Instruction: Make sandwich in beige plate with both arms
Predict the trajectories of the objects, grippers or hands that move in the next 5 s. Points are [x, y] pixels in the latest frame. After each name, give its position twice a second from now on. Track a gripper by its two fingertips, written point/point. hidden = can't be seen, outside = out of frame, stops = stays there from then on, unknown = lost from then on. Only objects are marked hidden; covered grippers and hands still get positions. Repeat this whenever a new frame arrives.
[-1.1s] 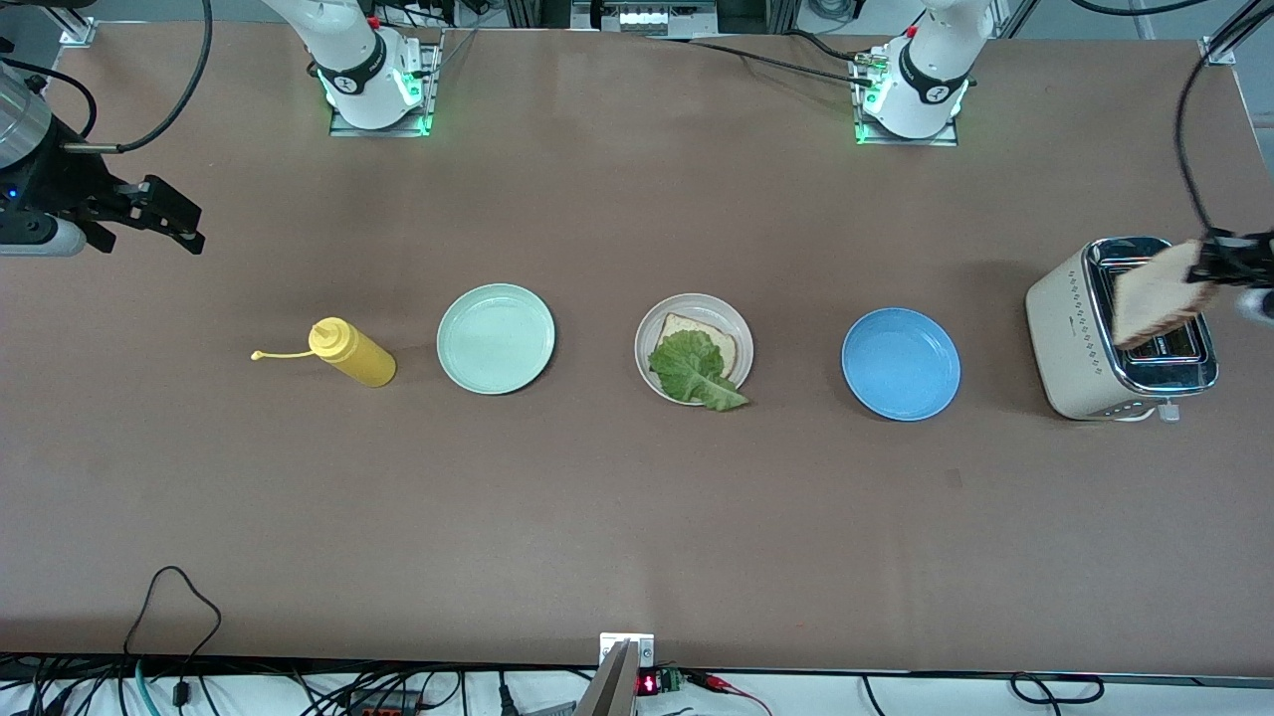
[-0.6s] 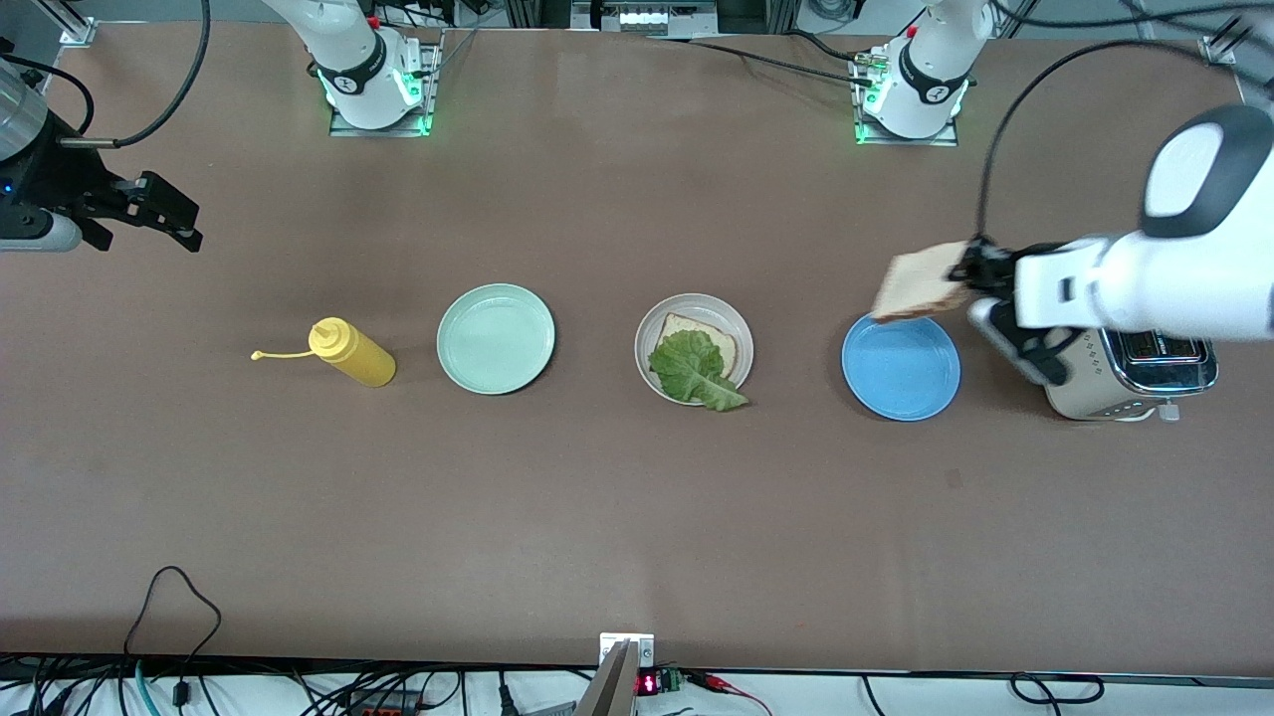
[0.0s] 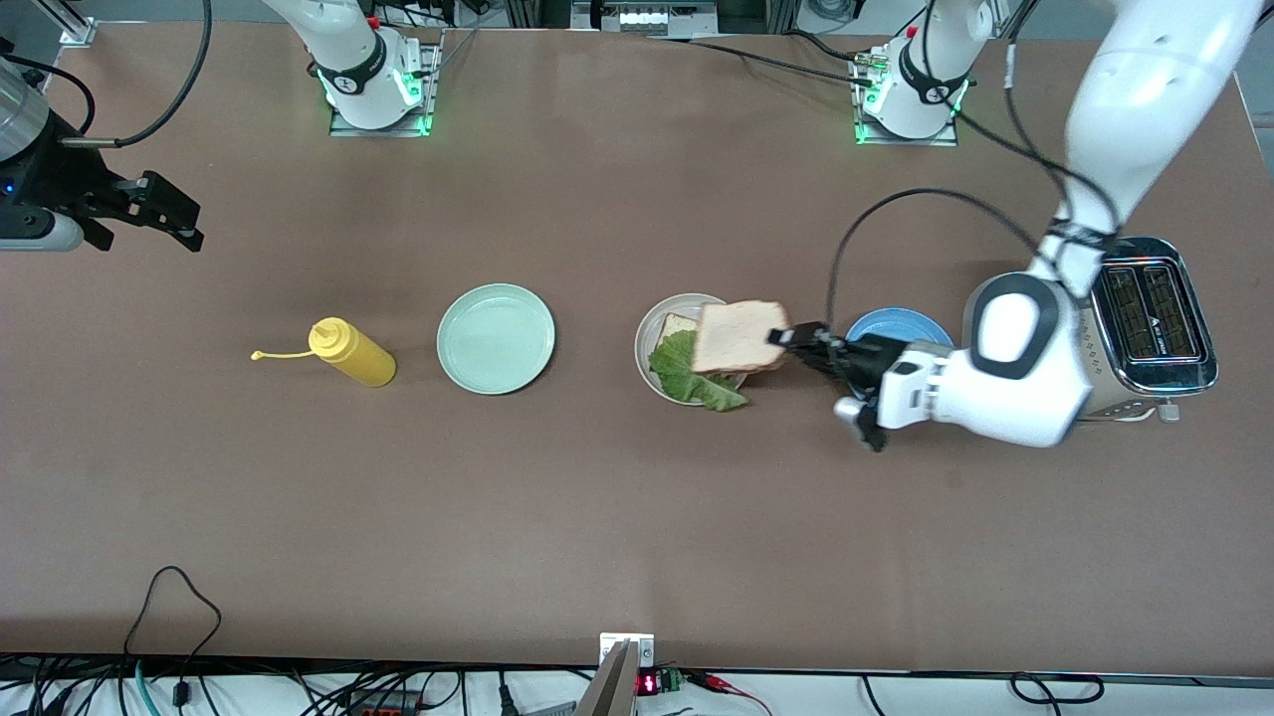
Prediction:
slice of toast: [739, 336] [695, 346] stops
robot's left gripper: [767, 336]/[769, 339] [722, 343]/[723, 346] [727, 344]/[728, 348] [728, 337]/[739, 363] [746, 336]/[766, 373] [770, 328]/[796, 368] [833, 297]/[874, 338] [922, 273]/[980, 312] [1013, 275]/[1094, 289] [1028, 256]/[1109, 265] [1022, 242]/[1102, 250]

